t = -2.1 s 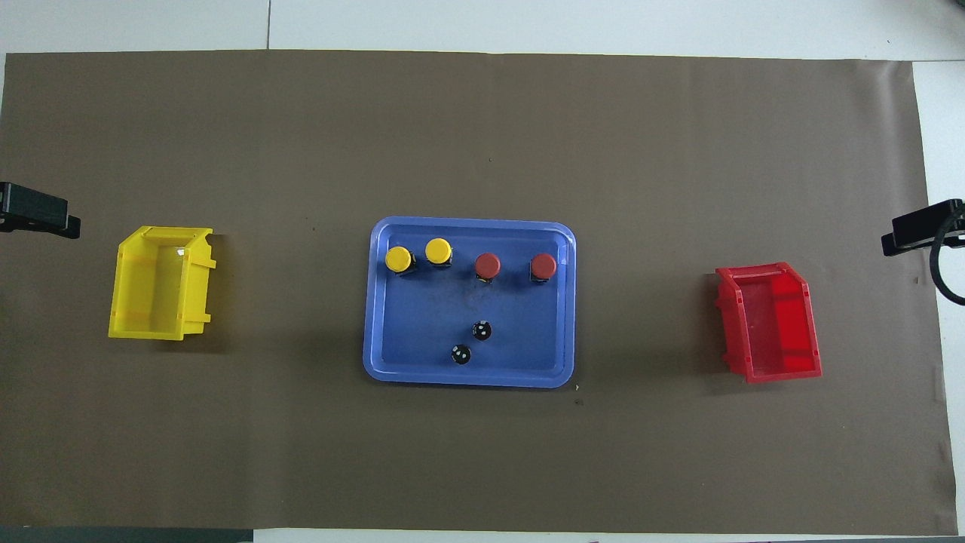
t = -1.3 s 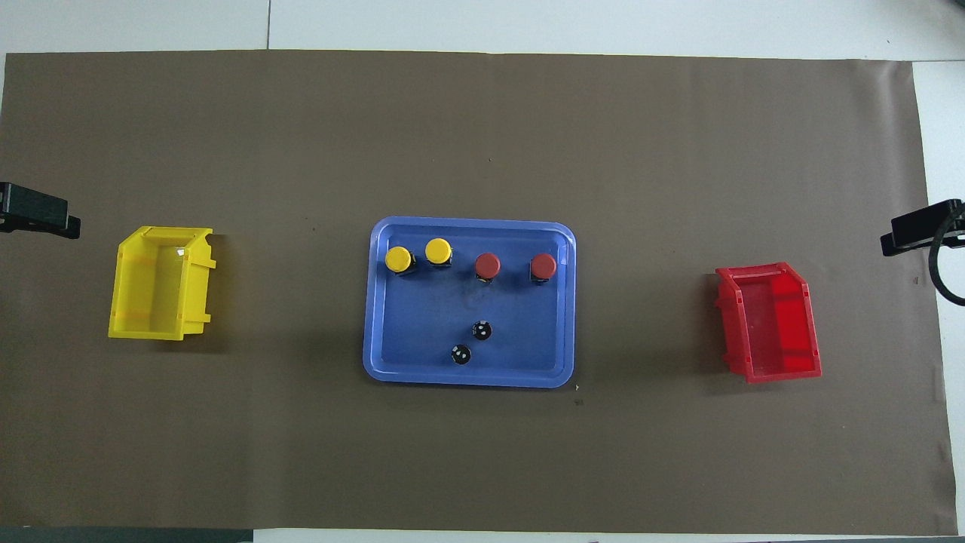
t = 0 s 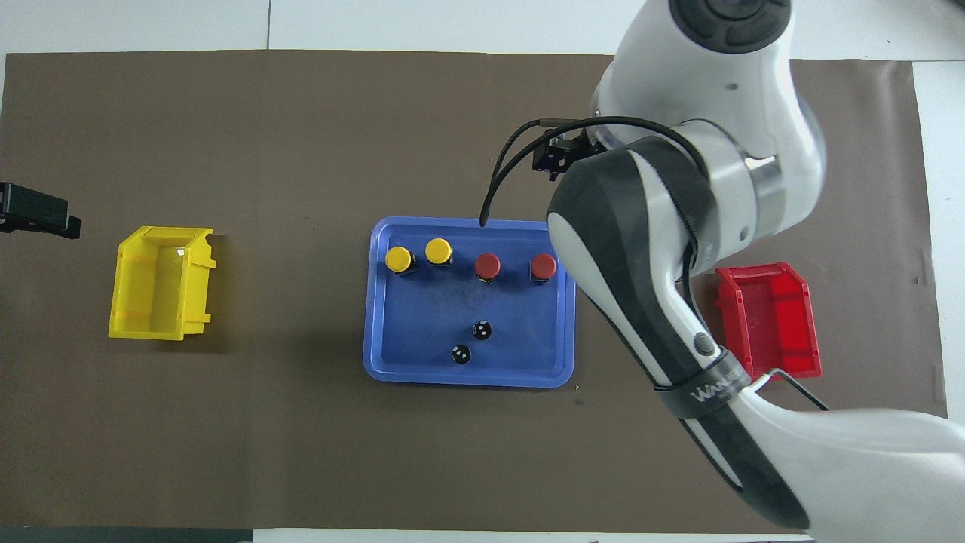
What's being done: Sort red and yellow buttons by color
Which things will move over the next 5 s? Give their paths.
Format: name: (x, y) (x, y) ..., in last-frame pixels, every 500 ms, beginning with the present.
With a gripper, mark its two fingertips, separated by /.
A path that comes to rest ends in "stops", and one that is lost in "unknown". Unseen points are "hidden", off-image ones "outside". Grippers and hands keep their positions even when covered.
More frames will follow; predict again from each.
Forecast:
yellow button: (400, 261) (400, 261) (400, 261) (400, 261) (400, 261) (400, 261) (400, 261) (400, 261) (384, 260) (358, 258) (230, 246)
red button: (543, 267) hidden (543, 267) hidden hidden hidden (804, 314) (801, 330) (791, 343) (776, 345) (774, 347)
robot's left gripper: (69, 228)/outside (87, 229)/(5, 233) (203, 217)/(126, 224) (324, 229)/(256, 237) (383, 229)/(324, 236) (404, 238)/(350, 245) (417, 248)/(370, 254) (413, 251)/(376, 256) (416, 257)/(392, 261) (390, 250)/(363, 255) (184, 229)/(153, 232)
robot's right gripper: (624, 179)/(555, 172) (556, 235)/(499, 233) (567, 252)/(516, 250) (567, 266)/(524, 265) (562, 267)/(523, 266) (557, 262)/(535, 263) (738, 262)/(710, 265) (822, 335)/(797, 338) (810, 337)/(787, 341) (791, 337)/(769, 341) (784, 342)/(762, 346)

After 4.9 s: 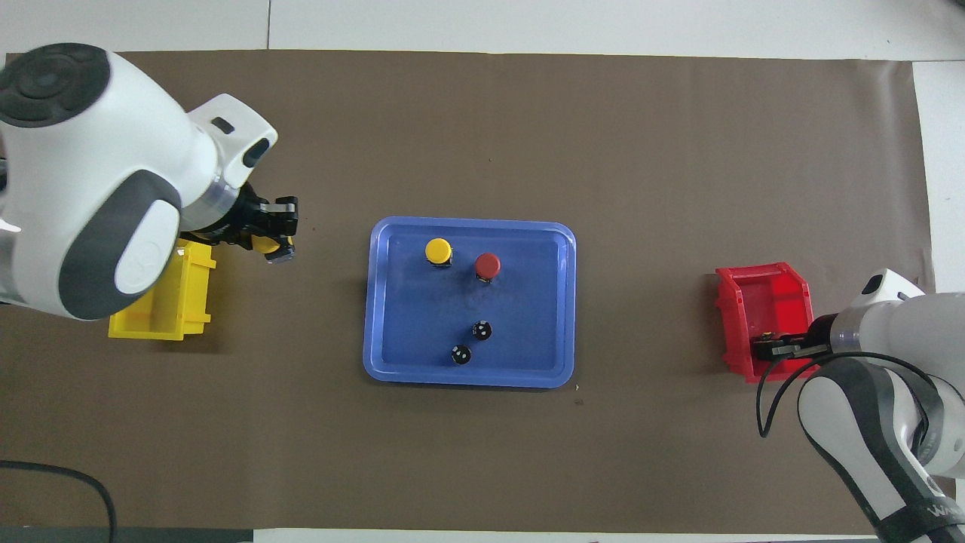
yellow button: (270, 246) (116, 247) (134, 274) (150, 286) (154, 293) (155, 296) (155, 296) (155, 296) (155, 296) (155, 296) hidden
red button: (487, 267) (487, 267) (487, 267) (487, 267) (487, 267) (487, 267) (487, 267) hidden hidden hidden (760, 256)
robot's left gripper: (246, 232)/(216, 236) (101, 241)/(73, 242) (131, 272)/(106, 271) (149, 285)/(124, 284) (155, 290)/(131, 289) (158, 294)/(135, 293) (159, 292)/(127, 290) (150, 268)/(109, 268) (236, 245)/(177, 249) (319, 237)/(261, 246) (416, 240)/(358, 245)
robot's right gripper: (784, 342)/(762, 346) (789, 342)/(758, 347) (811, 318)/(777, 325) (700, 246)/(650, 246) (534, 225)/(491, 220) (517, 234)/(476, 231) (512, 248)/(472, 246) (506, 264)/(468, 263) (500, 265)/(476, 265) (573, 233)/(545, 233) (794, 253)/(764, 257)

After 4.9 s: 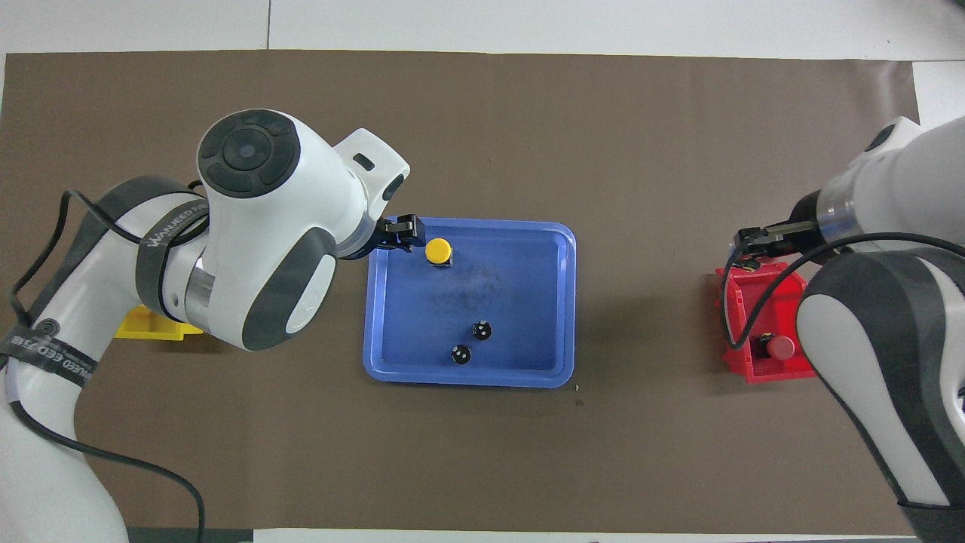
yellow button: (439, 252) (439, 252) (439, 252) (439, 252) (431, 254) (418, 257) (272, 227) (103, 205) (124, 222) (140, 243) (150, 251)
red button: (758, 253) (769, 276) (774, 293) (771, 303) (768, 307) stops
robot's left gripper: (406, 242)/(348, 247) (448, 232)/(396, 236) (453, 227)/(401, 232) (456, 235)/(409, 242) (448, 239)/(425, 244) (437, 245)/(413, 250) (267, 206)/(239, 210) (102, 189)/(74, 191) (125, 207)/(98, 209) (138, 231)/(112, 233) (150, 239)/(125, 240)
robot's right gripper: (773, 247)/(743, 250) (796, 273)/(770, 279) (800, 285)/(775, 292) (790, 291)/(766, 298) (781, 298)/(758, 305) (776, 303)/(754, 309) (784, 301)/(748, 312) (807, 285)/(769, 297) (898, 268)/(826, 277) outside/(881, 254) outside/(894, 252)

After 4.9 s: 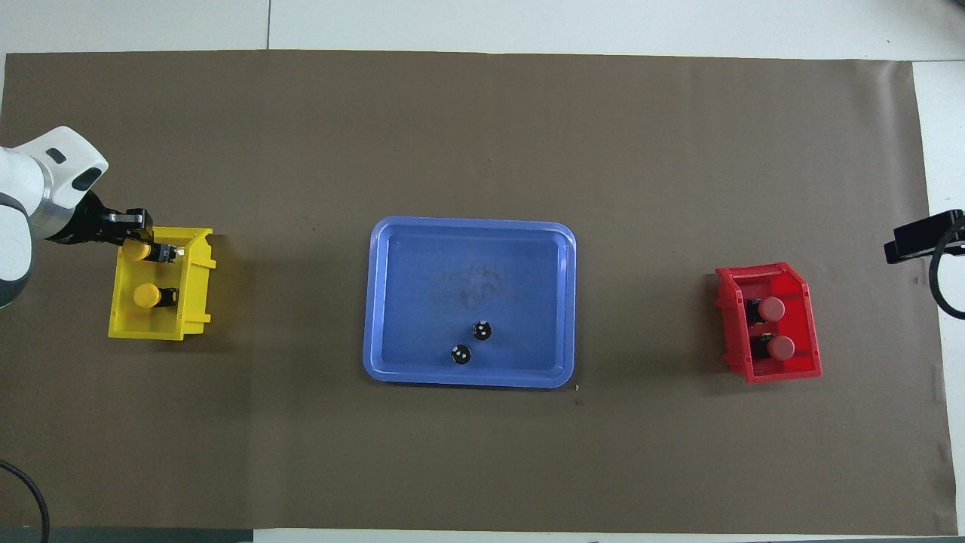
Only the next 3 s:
robot's left gripper: (147, 236)/(122, 237) (160, 241)/(136, 242) (166, 238)/(129, 240) (146, 222)/(92, 224) (130, 213)/(59, 214) (116, 209)/(43, 211) (84, 217)/(5, 219)

